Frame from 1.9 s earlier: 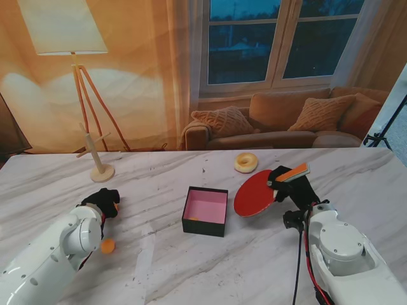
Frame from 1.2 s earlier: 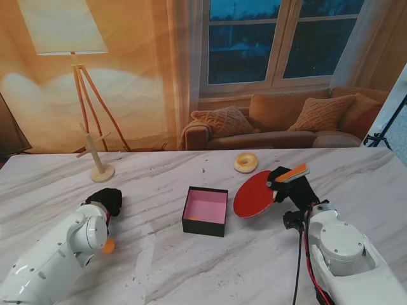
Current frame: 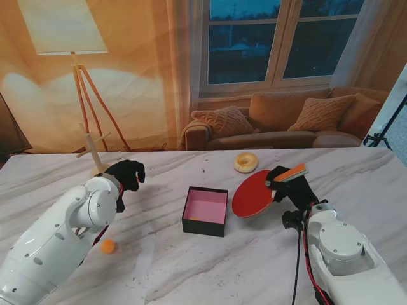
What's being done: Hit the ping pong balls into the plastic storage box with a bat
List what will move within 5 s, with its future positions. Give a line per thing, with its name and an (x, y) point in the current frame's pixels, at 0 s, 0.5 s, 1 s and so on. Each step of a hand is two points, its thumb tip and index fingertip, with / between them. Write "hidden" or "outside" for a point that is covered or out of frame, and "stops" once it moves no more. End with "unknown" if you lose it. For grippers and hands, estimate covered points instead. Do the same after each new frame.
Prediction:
red ping pong bat: (261, 189) (261, 188) (263, 189) (261, 187) (263, 189) (265, 190) (257, 182) (256, 180) (261, 182) (264, 186) (262, 188)
orange ping pong ball: (133, 180) (153, 174) (181, 167) (207, 160) (218, 159) (228, 158) (240, 165) (203, 200) (196, 204) stops
orange ping pong ball: (193, 223) (193, 223) (193, 223) (193, 223) (193, 223) (193, 223) (193, 223) (196, 219) (212, 220) (217, 225) (217, 226)
left robot hand: (136, 188)/(142, 180) (156, 182)/(162, 175) (185, 175)/(191, 168) (211, 168)/(217, 161) (221, 168)/(228, 160) (231, 167)/(238, 159) (241, 173)/(249, 166) (242, 177)/(249, 170) (226, 177)/(232, 165) (202, 189)/(206, 169) (165, 209)/(169, 188)
right robot hand: (266, 183)/(268, 177) (267, 182)/(269, 175) (268, 183)/(270, 176) (266, 181)/(267, 175) (267, 183)/(269, 176) (269, 185)/(271, 178) (264, 176)/(265, 169) (263, 174)/(264, 168) (267, 177)/(269, 170) (269, 181)/(270, 174) (267, 183)/(268, 176)

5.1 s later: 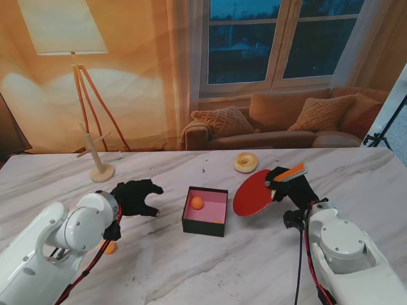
orange ping pong ball: (107, 246) (107, 246) (107, 246) (107, 246) hidden hidden hidden hidden hidden (171, 182) (185, 174)
left robot hand: (158, 213)/(162, 192) (130, 235)/(133, 212) (118, 247)/(123, 224) (116, 254)/(122, 231) (114, 255)/(121, 239) (111, 255)/(117, 244) (108, 252)/(115, 242) (110, 246)/(117, 237) (137, 223)/(144, 215) (163, 199)/(171, 192) (188, 183)/(195, 176)

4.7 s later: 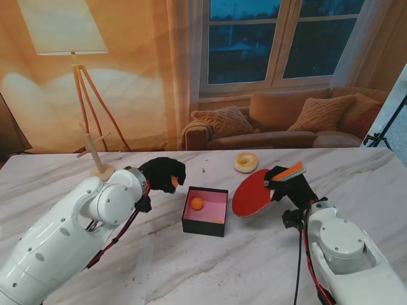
red ping pong bat: (261, 189) (267, 190) (274, 191) (274, 192) (267, 186) (265, 183) (270, 185) (271, 187) (272, 189) (273, 192) (274, 193)
orange ping pong ball: (171, 182) (196, 168) (221, 154) (235, 153) (240, 173) (216, 206) (206, 220) stops
left robot hand: (174, 190)/(181, 183) (199, 177)/(206, 170) (224, 164)/(231, 157) (238, 163)/(245, 155) (247, 170)/(253, 164) (247, 174)/(253, 166) (225, 174)/(228, 163) (188, 183)/(190, 168) (166, 190)/(167, 174) (159, 196)/(158, 180) (157, 198)/(156, 183)
right robot hand: (265, 183)/(266, 177) (271, 184)/(273, 178) (277, 186)/(279, 179) (277, 186)/(279, 179) (272, 180)/(274, 173) (269, 177)/(271, 170) (273, 180)/(275, 173) (274, 181)/(276, 175) (274, 183)/(276, 176) (276, 185)/(274, 178) (280, 186)/(273, 175)

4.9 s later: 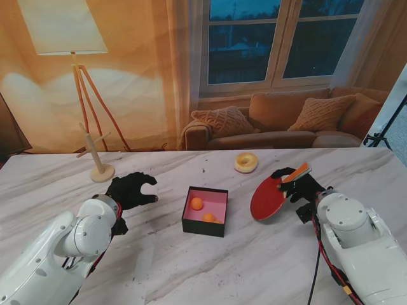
red ping pong bat: (274, 193) (275, 193) (276, 193) (278, 195) (281, 200) (283, 204) stops
left robot hand: (157, 198)/(156, 183) (157, 199)/(155, 184) (156, 199)/(154, 184) (156, 199)/(153, 184) (155, 198)/(152, 183) (155, 197)/(152, 183) (156, 197)/(153, 183) (156, 198)/(153, 185) (159, 198)/(156, 180) (164, 196)/(161, 175) (169, 193)/(165, 170)
right robot hand: (279, 187)/(272, 176) (285, 183)/(281, 172) (291, 178)/(290, 168) (299, 178)/(300, 173) (306, 182)/(310, 182) (308, 188)/(316, 190) (307, 191)/(317, 192) (305, 193)/(312, 190) (292, 185)/(296, 171) (271, 188)/(273, 167) (250, 194)/(250, 168)

